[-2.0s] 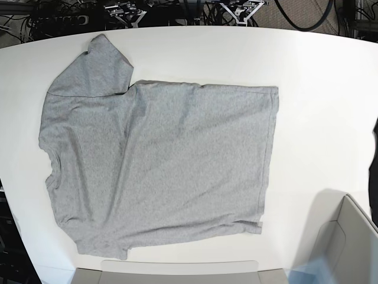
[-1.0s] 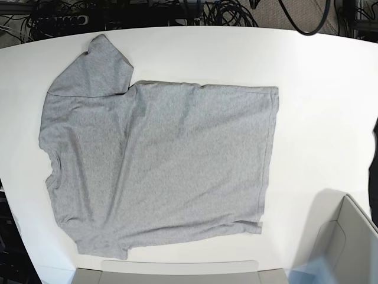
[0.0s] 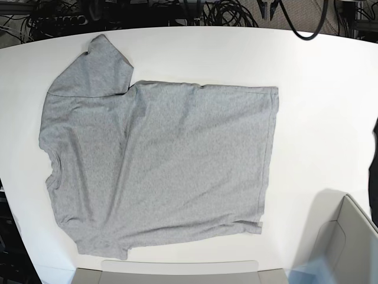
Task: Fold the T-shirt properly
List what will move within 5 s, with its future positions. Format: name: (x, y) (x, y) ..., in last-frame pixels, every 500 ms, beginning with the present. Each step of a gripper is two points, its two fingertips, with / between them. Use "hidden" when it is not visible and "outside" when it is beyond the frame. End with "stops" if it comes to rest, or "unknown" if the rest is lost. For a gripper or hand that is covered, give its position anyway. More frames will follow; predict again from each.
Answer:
grey T-shirt: (151, 157) (151, 157) (151, 157) (151, 157) (151, 157) (151, 157) (155, 154) (162, 149) (169, 142) (176, 135) (176, 140)
robot's left gripper: (269, 12)/(265, 11) (272, 19)/(263, 18) (271, 20)/(263, 19) (273, 35)/(264, 34) (268, 71)/(257, 73) (268, 82)/(260, 86) (263, 92)/(257, 96) (262, 86)/(261, 86) (289, 66)/(289, 66) (290, 65)/(290, 65) (288, 87)/(288, 87)
robot's right gripper: (95, 19)/(87, 19) (81, 30)/(74, 27) (91, 48)/(84, 45) (92, 51)/(85, 48) (91, 48)/(84, 44) (91, 48)/(84, 44) (91, 48)/(84, 44) (87, 41)/(87, 41) (75, 41)/(75, 41) (69, 44)/(69, 44) (74, 63)/(73, 63)

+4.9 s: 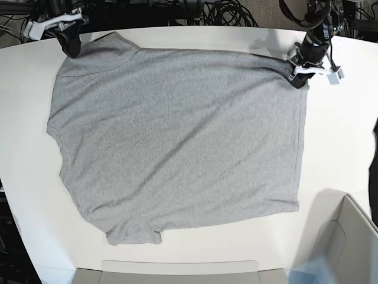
grey T-shirt: (175, 137) (176, 151) (176, 160) (177, 166) (177, 168) (176, 169) (176, 169) (176, 169) (176, 169) (174, 168) (174, 165)
robot's left gripper: (289, 83)/(288, 83) (294, 104)/(293, 105) (295, 128)/(295, 129) (297, 143)/(296, 144) (294, 149)/(293, 150) (295, 147)/(289, 153) (293, 114)/(288, 120) (303, 109)/(298, 115) (297, 112)/(291, 118) (292, 114)/(291, 114) (291, 105)/(291, 106)
robot's right gripper: (72, 56)/(72, 56) (62, 94)/(62, 94) (63, 131)/(63, 131) (60, 152)/(59, 152) (60, 163)/(60, 163) (65, 166)/(51, 165) (49, 132)/(36, 130) (53, 130)/(40, 129) (57, 127)/(44, 126) (58, 124)/(57, 124) (51, 117)/(50, 117)

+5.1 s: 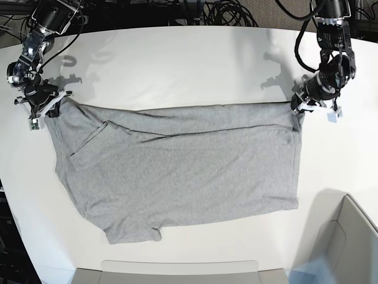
grey T-shirt: (174, 164) (182, 144) (197, 120) (196, 117) (195, 115) (195, 115) (195, 115) (194, 114) (192, 112) stops
robot's left gripper: (291, 99)/(290, 100) (305, 73)/(305, 74) (323, 49)/(322, 49) (325, 47)/(324, 47) (328, 45)/(321, 48) (341, 80)/(333, 83) (314, 114)/(305, 115) (315, 111)/(306, 112) (313, 112)/(304, 114) (311, 111)/(302, 113) (307, 109)/(299, 112)
robot's right gripper: (55, 114)/(54, 114) (63, 90)/(62, 90) (67, 72)/(66, 72) (67, 62)/(66, 63) (66, 62)/(56, 63) (55, 119)/(44, 120) (99, 170)/(89, 173) (97, 144)/(88, 147) (87, 144)/(78, 147) (102, 195)/(87, 199) (120, 183)/(106, 184)

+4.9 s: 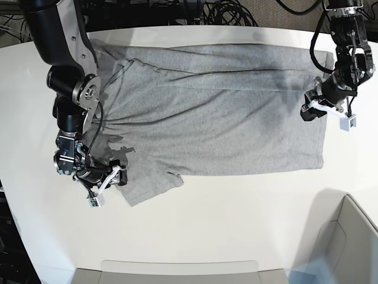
grey T-shirt: (192, 112) (192, 112) (192, 112) (192, 112) (192, 112) (192, 113) (193, 114) (193, 113) (191, 105) (189, 96) (189, 91)
robot's left gripper: (307, 109)/(299, 112) (307, 112)/(299, 115) (322, 164)/(313, 169) (322, 164)/(311, 167) (320, 157)/(310, 159) (306, 158)/(303, 158) (310, 159)/(309, 159) (315, 152)/(314, 152) (317, 138)/(316, 138) (316, 118)/(315, 118) (327, 111)/(327, 111)
robot's right gripper: (122, 182)/(108, 184) (123, 184)/(109, 184) (133, 181)/(118, 184) (132, 181)/(118, 184) (130, 181)/(116, 184) (126, 182)/(119, 183) (122, 200)/(121, 200) (123, 193)/(122, 193) (117, 179)/(116, 179) (110, 164)/(109, 164) (107, 149)/(107, 149)

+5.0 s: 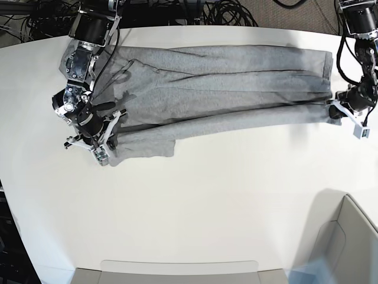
grey T-shirt: (189, 91) (190, 88) (190, 85) (191, 83) (191, 83) (191, 82) (191, 83) (191, 84) (193, 85) (196, 87) (210, 84)
robot's left gripper: (327, 111)/(327, 111) (324, 98)/(322, 98) (331, 92)/(330, 91) (330, 84)/(329, 84) (330, 80)/(329, 80) (337, 77)/(325, 74) (338, 73)/(326, 68) (328, 73)/(316, 69) (304, 71)/(304, 70) (335, 72)/(334, 72) (342, 69)/(341, 69)
robot's right gripper: (107, 149)/(107, 149) (88, 143)/(88, 144) (90, 134)/(89, 134) (90, 112)/(89, 112) (88, 98)/(88, 99) (92, 95)/(82, 98) (96, 90)/(85, 93) stops

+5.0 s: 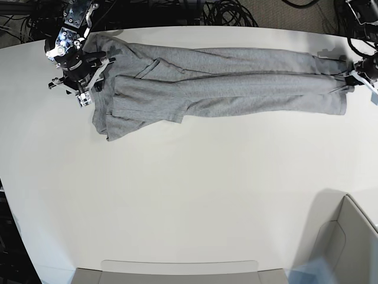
grey T-shirt: (210, 84) (210, 82) (210, 82) (209, 83) (201, 84) (202, 85) (211, 86) (209, 85) (192, 86) (180, 87) (177, 87)
robot's left gripper: (342, 69)/(341, 69) (353, 65)/(342, 65) (360, 80)/(349, 78) (340, 77)/(329, 75) (308, 78)/(298, 76) (319, 78)/(317, 78) (344, 69)/(342, 69) (332, 82)/(330, 81) (280, 81)/(278, 79) (237, 70)/(235, 69) (233, 73)/(231, 71)

